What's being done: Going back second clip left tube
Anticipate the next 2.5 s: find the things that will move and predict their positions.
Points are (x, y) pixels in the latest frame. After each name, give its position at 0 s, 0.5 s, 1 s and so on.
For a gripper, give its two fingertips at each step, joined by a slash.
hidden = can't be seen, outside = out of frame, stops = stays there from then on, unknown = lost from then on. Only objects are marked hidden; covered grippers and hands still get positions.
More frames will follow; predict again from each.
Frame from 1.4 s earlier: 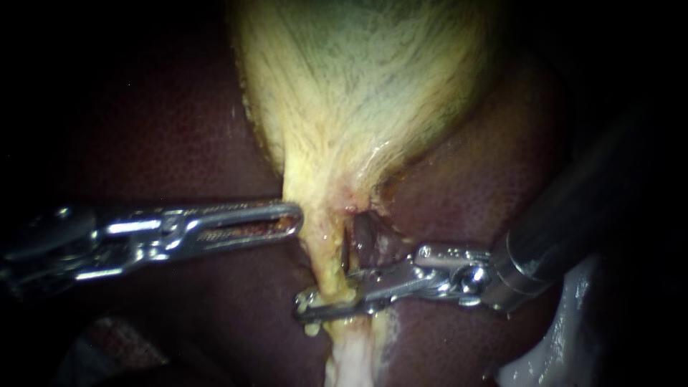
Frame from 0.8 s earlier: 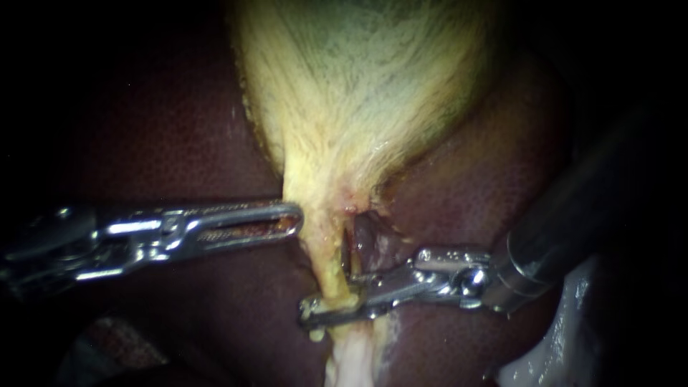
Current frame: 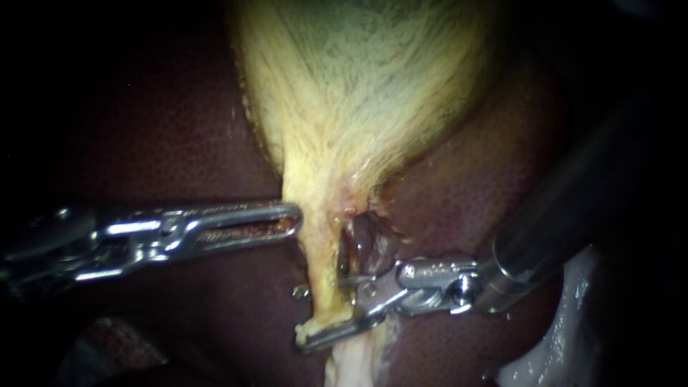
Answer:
pale plastic surgical clip: (324, 322) (320, 327) (333, 314) (328, 309) stops
right gripper: (297, 292)/(301, 349) (288, 296)/(296, 358) (308, 301)/(321, 360) (346, 275)/(361, 335) (399, 235)/(411, 298) (422, 221)/(433, 288)

